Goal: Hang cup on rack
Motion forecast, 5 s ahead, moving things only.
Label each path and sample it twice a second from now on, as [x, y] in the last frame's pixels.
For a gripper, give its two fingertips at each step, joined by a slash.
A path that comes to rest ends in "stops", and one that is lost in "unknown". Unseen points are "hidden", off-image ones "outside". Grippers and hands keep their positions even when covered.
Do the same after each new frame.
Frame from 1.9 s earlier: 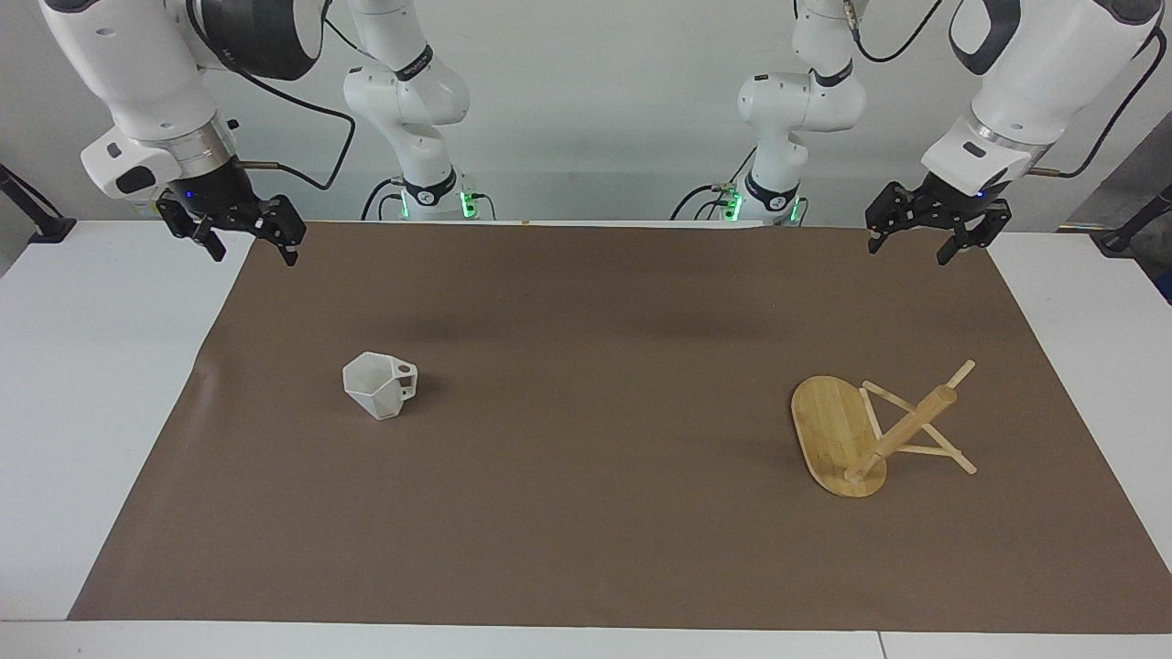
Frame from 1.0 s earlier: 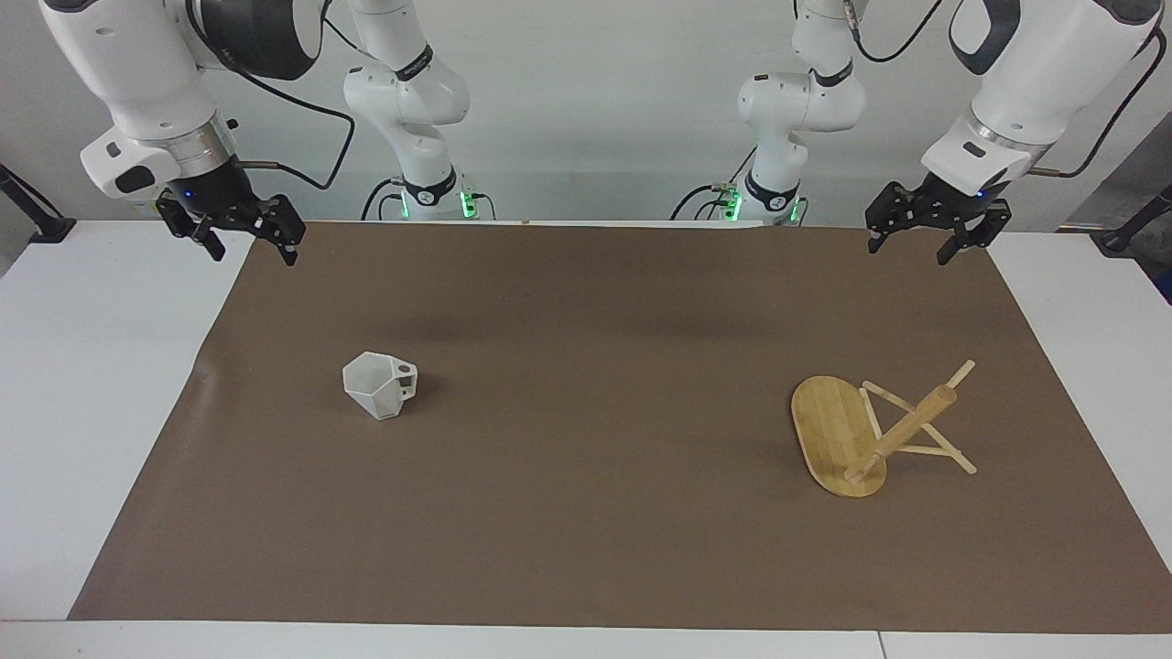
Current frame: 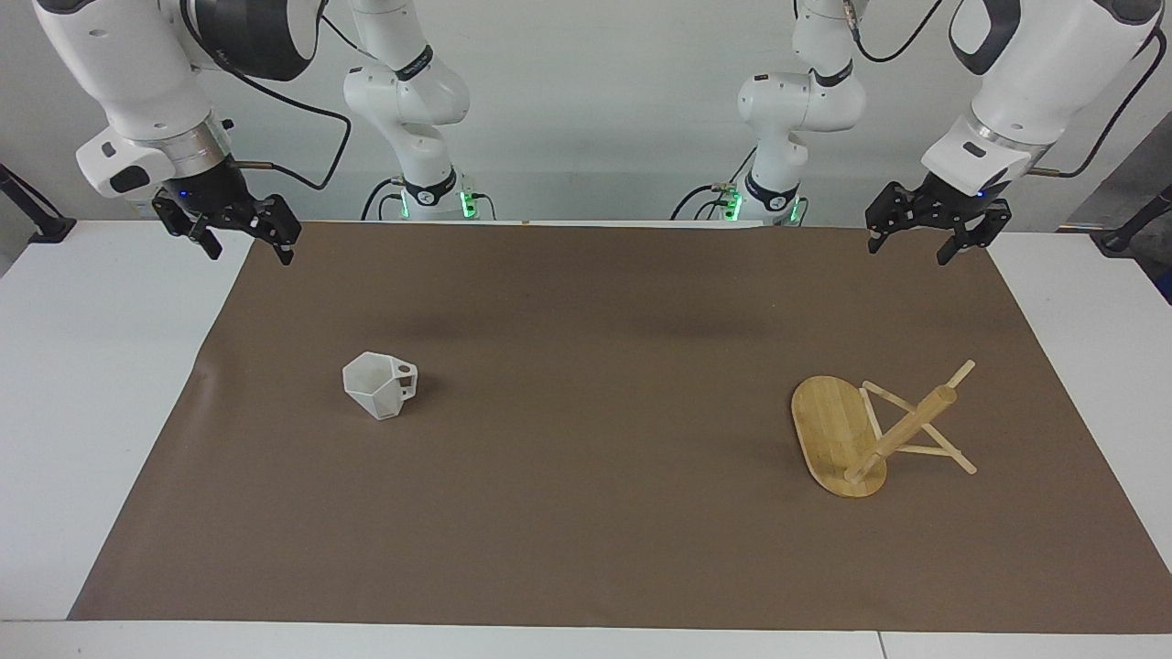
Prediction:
robot's right gripper: [219, 254]/[285, 259] [219, 253]/[285, 258] [219, 253]/[285, 258] [219, 253]/[285, 258] [219, 253]/[285, 258] [216, 253]/[282, 258] [214, 254]/[280, 259] [206, 262]/[273, 268] [224, 307]/[290, 311] [248, 341]/[310, 344] [290, 379]/[347, 382]

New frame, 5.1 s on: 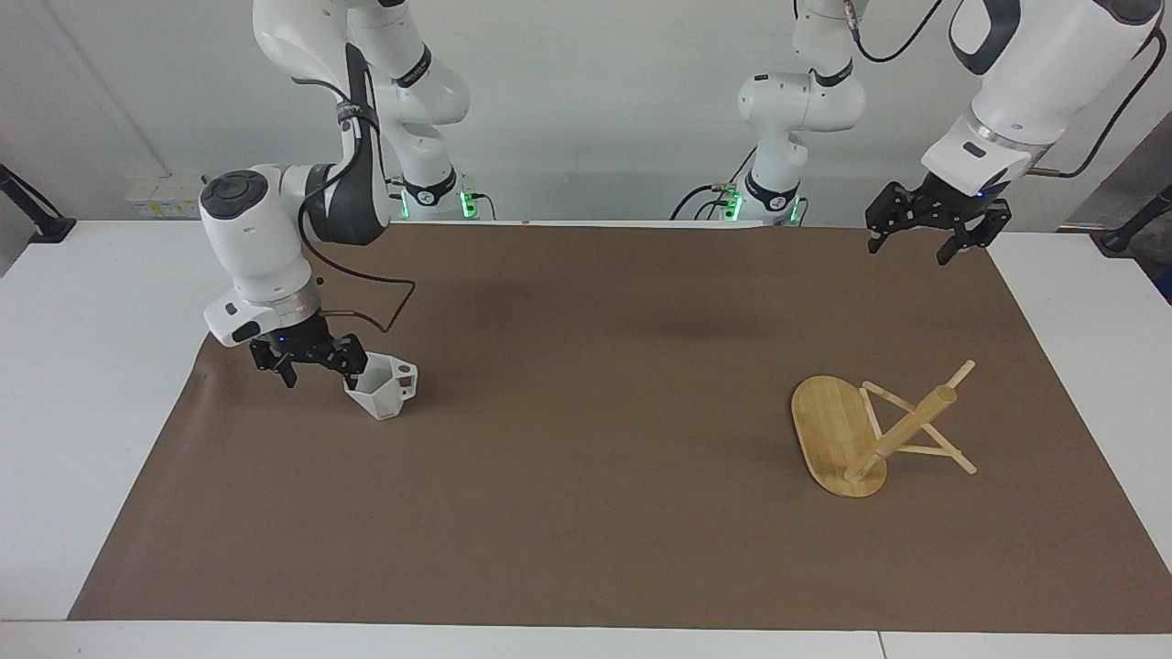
robot's right gripper: [294, 384]/[351, 386] [309, 394]/[364, 395] [311, 394]/[366, 395] [306, 393]/[362, 392] [299, 389]/[356, 387] [303, 385]/[360, 380] [307, 388]/[362, 383] [318, 390]/[357, 387] [324, 390]/[355, 389] [333, 390]/[359, 390] [353, 391]/[356, 391]

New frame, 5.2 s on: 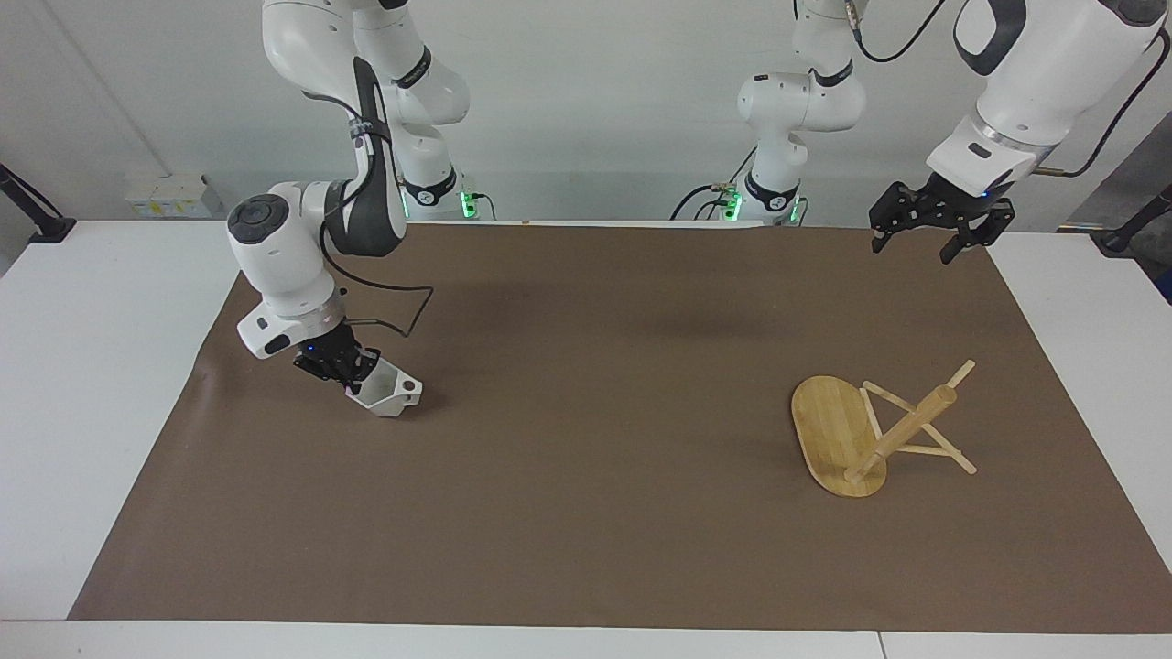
white hexagonal cup: [383, 386] [383, 386] [387, 380] [404, 371] [435, 362] [503, 344] [575, 313] [596, 296] [614, 304] [628, 313] [644, 313]
robot's left gripper: [878, 248]/[942, 258] [878, 248]/[942, 258] [878, 248]/[942, 258] [878, 248]/[942, 258] [878, 248]/[942, 258] [878, 248]/[942, 258] [874, 244]/[939, 257] [852, 240]/[912, 274] [799, 229]/[842, 277] [750, 212]/[776, 263] [722, 206]/[740, 257]
robot's right gripper: [353, 391]/[356, 391] [354, 391]/[356, 391] [356, 387]/[358, 387] [364, 377]/[366, 377] [408, 368]/[410, 368] [483, 353]/[485, 352] [536, 325]/[538, 324] [566, 304]/[568, 302] [583, 318]/[585, 317] [591, 327]/[593, 325] [606, 329]/[608, 328]

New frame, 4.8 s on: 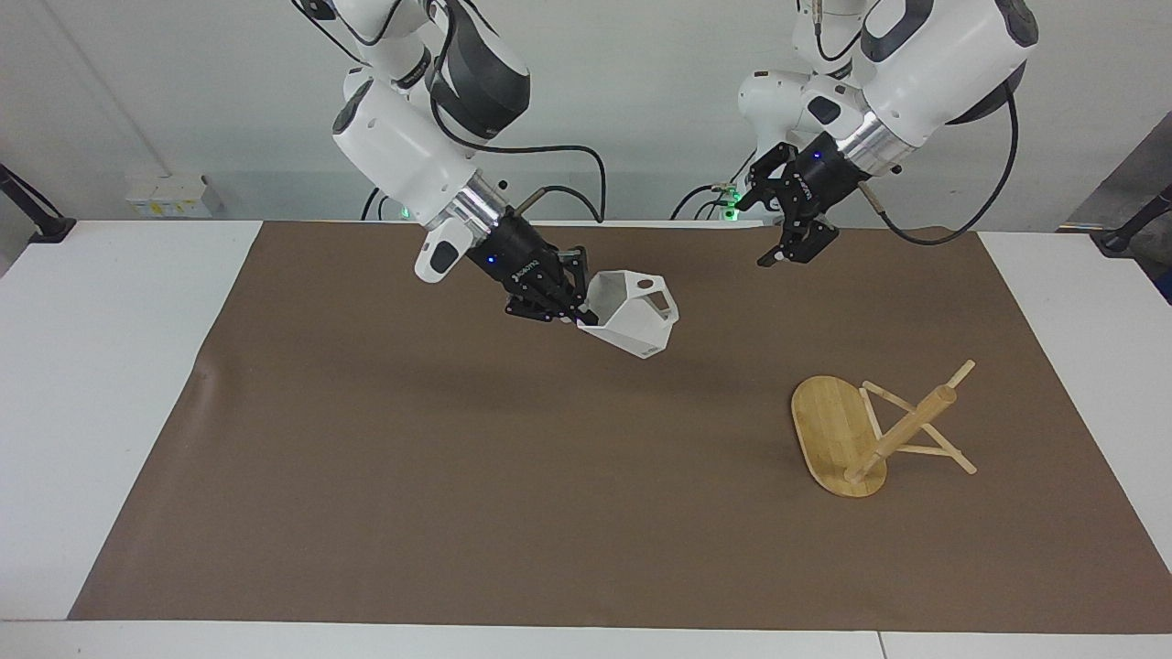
white hexagonal cup: [628, 313] [659, 310] [676, 293] [681, 285] [684, 274] [683, 271] [681, 271] [681, 271] [678, 271] [676, 272] [686, 280]
robot's left gripper: [740, 209]/[761, 261] [703, 203]/[719, 254] [716, 221]/[737, 269] [735, 237]/[759, 284] [718, 255]/[741, 302] [708, 270]/[734, 318] [684, 269]/[708, 316] [675, 268]/[699, 313] [672, 274]/[691, 309] [672, 274]/[691, 309] [679, 280]/[701, 315]
robot's right gripper: [591, 327]/[593, 326] [625, 324]/[627, 323] [642, 309]/[644, 307] [645, 303]/[647, 301] [652, 296]/[654, 294] [652, 293]/[654, 291] [649, 294]/[651, 292] [648, 295]/[650, 293] [646, 296]/[648, 294] [636, 299]/[653, 286] [588, 318]/[635, 286]

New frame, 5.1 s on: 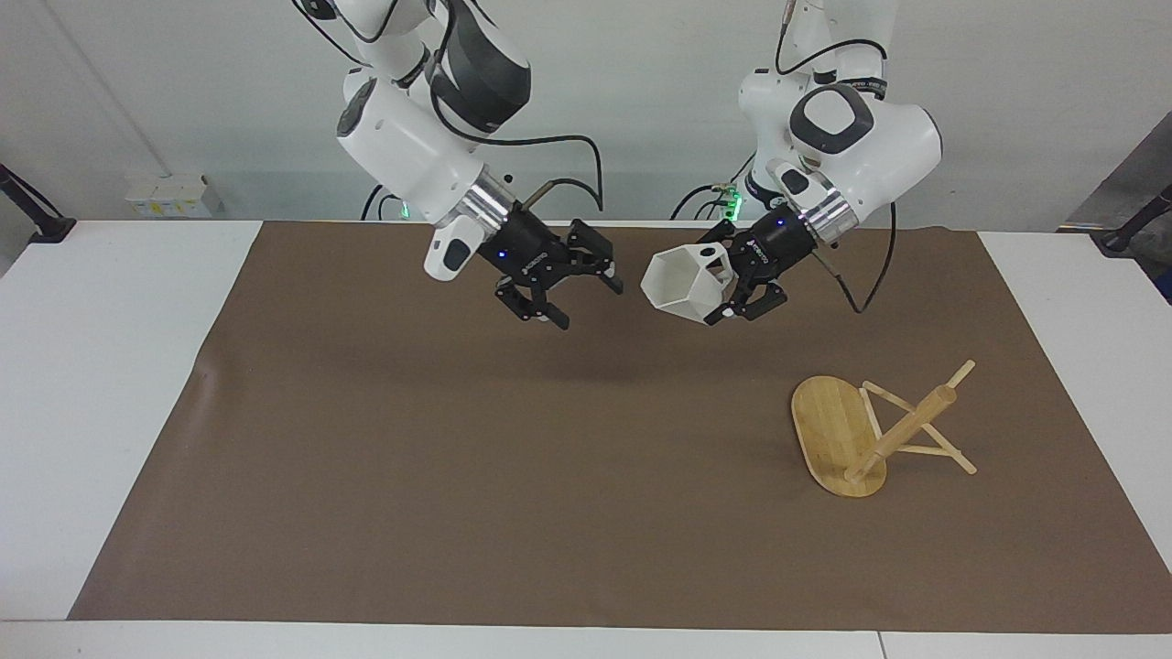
white hexagonal cup: [689, 282] [718, 313] [748, 353] [774, 382] [818, 398] [835, 404] [848, 409] [855, 412] [863, 414] stops
robot's left gripper: [683, 284]/[706, 319] [708, 307]/[738, 340] [730, 345]/[767, 375] [752, 371]/[793, 397] [779, 385]/[819, 406] [791, 391]/[830, 408] [805, 395]/[840, 409] [812, 398]/[843, 409] stops
robot's right gripper: [564, 325]/[614, 293] [411, 359]/[464, 344] [327, 360]/[383, 357] [278, 354]/[339, 356] [240, 340]/[302, 347] [230, 319]/[294, 326] [228, 308]/[293, 315] stops

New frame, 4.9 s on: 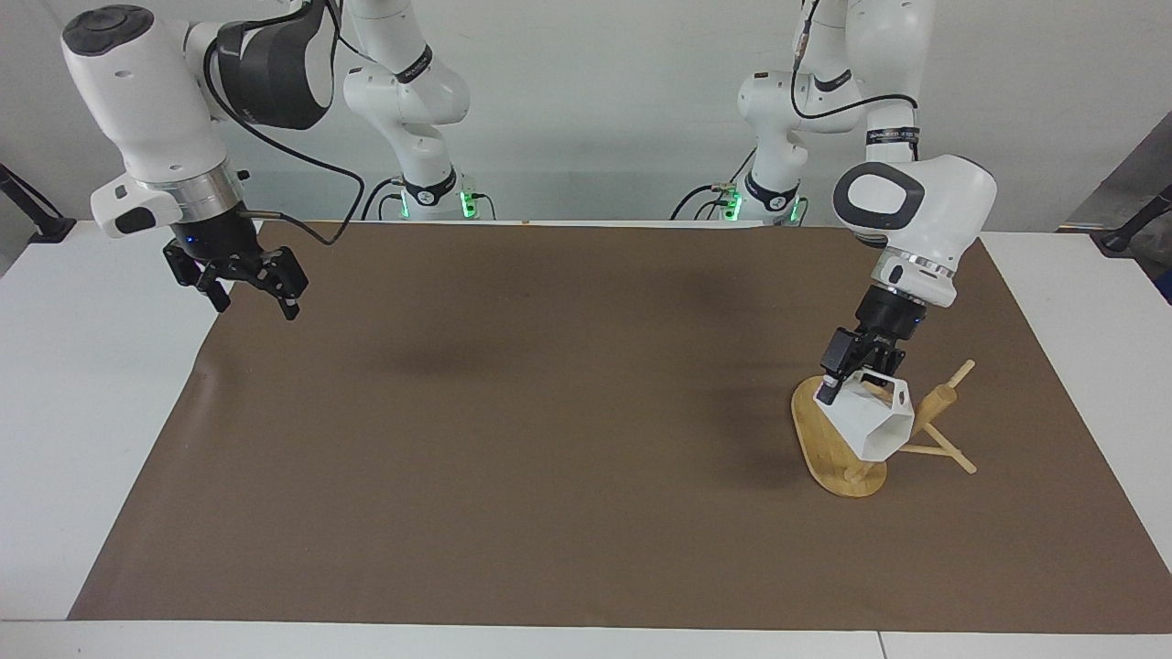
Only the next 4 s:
robot's left gripper: [824, 401]/[849, 407] [828, 397]/[865, 404] [845, 387]/[894, 397] [861, 331]/[924, 347] [895, 261]/[965, 277] [903, 236]/[974, 252] stops

